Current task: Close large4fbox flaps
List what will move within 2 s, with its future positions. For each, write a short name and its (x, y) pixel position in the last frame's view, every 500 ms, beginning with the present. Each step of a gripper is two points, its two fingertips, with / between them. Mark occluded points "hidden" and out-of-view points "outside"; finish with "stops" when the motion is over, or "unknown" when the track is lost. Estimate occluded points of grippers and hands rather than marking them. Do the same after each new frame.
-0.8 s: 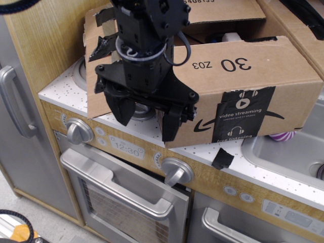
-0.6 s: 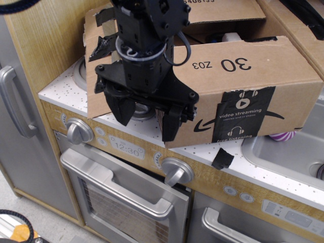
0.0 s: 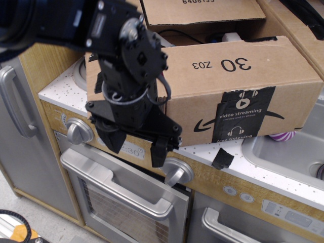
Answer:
cardboard box with flaps: (219, 68) (219, 68) (222, 69) (225, 69) (228, 69)
black robot gripper: (116, 153)/(157, 167) (105, 150)/(141, 168) (114, 124)/(151, 145) (124, 98)/(160, 123) (134, 72)/(170, 101)

